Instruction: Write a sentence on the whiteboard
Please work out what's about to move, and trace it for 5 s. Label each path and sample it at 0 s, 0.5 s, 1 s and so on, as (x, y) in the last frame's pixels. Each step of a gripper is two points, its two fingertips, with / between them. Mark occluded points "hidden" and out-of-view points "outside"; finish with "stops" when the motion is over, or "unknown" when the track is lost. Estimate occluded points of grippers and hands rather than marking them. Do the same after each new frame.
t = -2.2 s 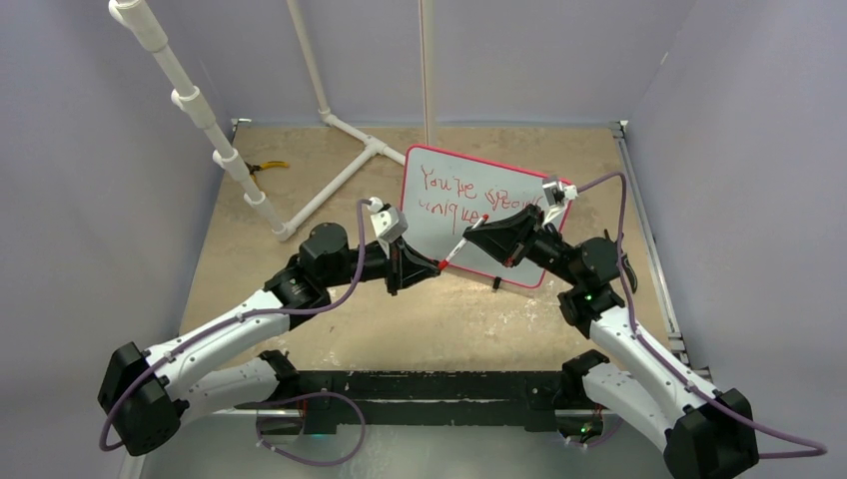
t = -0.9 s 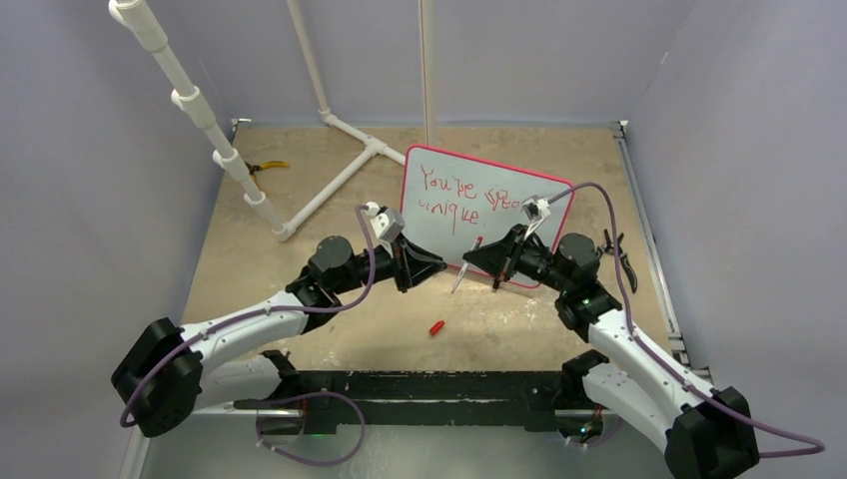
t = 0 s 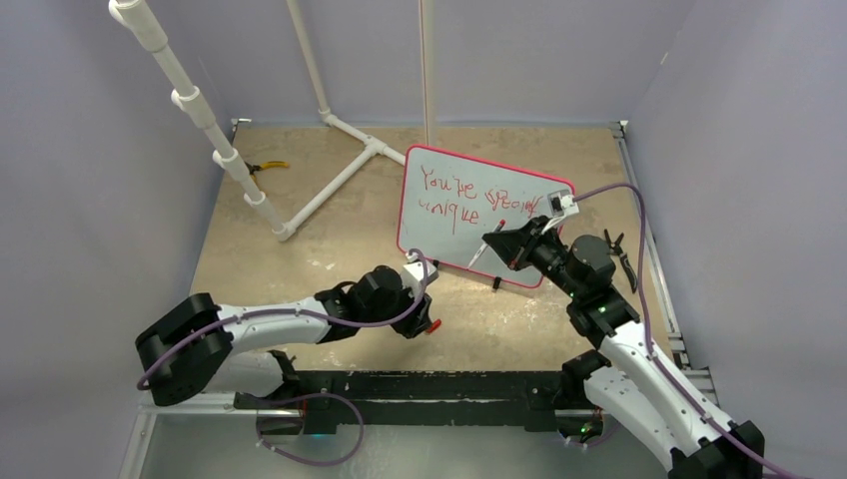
white marker with red end: (486, 243) (488, 245) (490, 245) (491, 243) (486, 244) (479, 249) (474, 253) (472, 258) (468, 261) (466, 265) (464, 267)
red marker cap: (434, 327) hidden hidden hidden (428, 306) (427, 302) (434, 303) (438, 303) stops
robot's left gripper: (421, 313)/(432, 324) (430, 315)/(442, 328) (429, 318)/(439, 329) (430, 325)/(432, 326) (429, 306)/(431, 308) (426, 303)/(428, 305) (434, 304)/(436, 306) (438, 303)/(439, 305) stops
robot's right gripper: (486, 233)/(487, 233) (489, 234)/(490, 234) (490, 234)/(490, 234) (492, 232)/(492, 232) (486, 234)/(486, 234) (480, 237)/(480, 237) (476, 240)/(476, 240) (473, 247)/(474, 247) (469, 249)/(470, 249) (467, 252)/(467, 252) (465, 255)/(465, 255)

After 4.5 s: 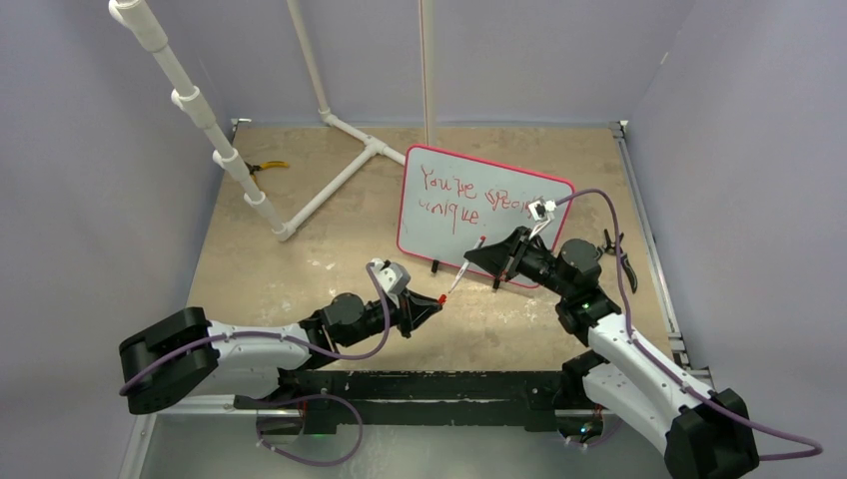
white marker with red end: (466, 265) (464, 267) (463, 269) (462, 271) (461, 276) (459, 285) (463, 288) (462, 291) stops
robot's left gripper: (440, 302)/(441, 304) (442, 301)/(444, 303) (443, 301)/(445, 303) (445, 299)/(447, 301) (448, 300)/(449, 301) (448, 307)/(449, 309) (441, 305)/(449, 315) (449, 303)/(460, 319) (454, 312)/(460, 322) (458, 318)/(460, 321) (457, 321)/(459, 323)
robot's right gripper: (467, 252)/(467, 252) (465, 255)/(465, 255) (465, 255)/(465, 255) (463, 258)/(463, 258) (457, 268)/(457, 268) (456, 278)/(456, 278) (462, 279)/(462, 279) (460, 281)/(460, 281) (458, 283)/(458, 283) stops

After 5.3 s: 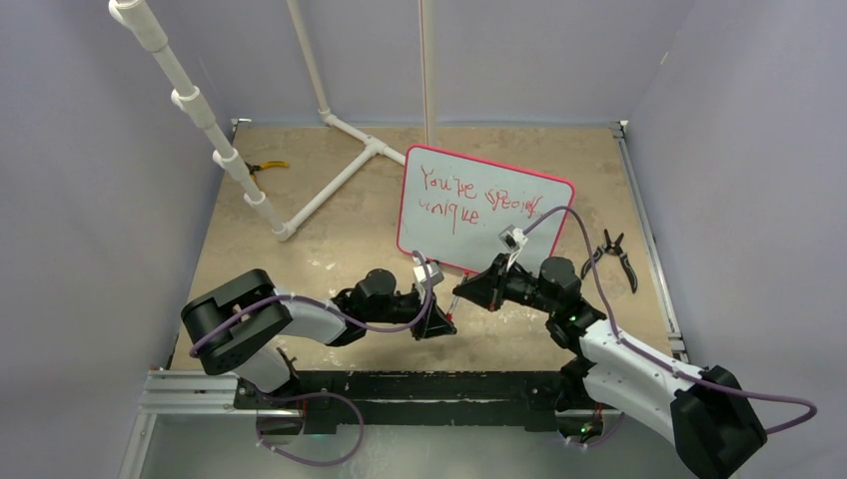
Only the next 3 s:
white marker with red end: (457, 295) (454, 296) (451, 296) (435, 276) (398, 255) (362, 249) (377, 260)
red marker cap: (447, 318) (445, 319) (441, 320) (427, 300) (397, 279) (365, 272) (385, 280)
robot's left gripper: (456, 325)/(457, 328) (452, 325)/(453, 327) (450, 328)/(450, 331) (439, 298)/(441, 301) (408, 288)/(411, 289) (373, 281)/(376, 281) (354, 280)/(383, 276)
robot's right gripper: (453, 291)/(454, 291) (449, 292)/(450, 292) (445, 296)/(445, 296) (445, 293)/(457, 280) (457, 239)/(486, 231) (508, 215)/(543, 219) (534, 206)/(570, 211)

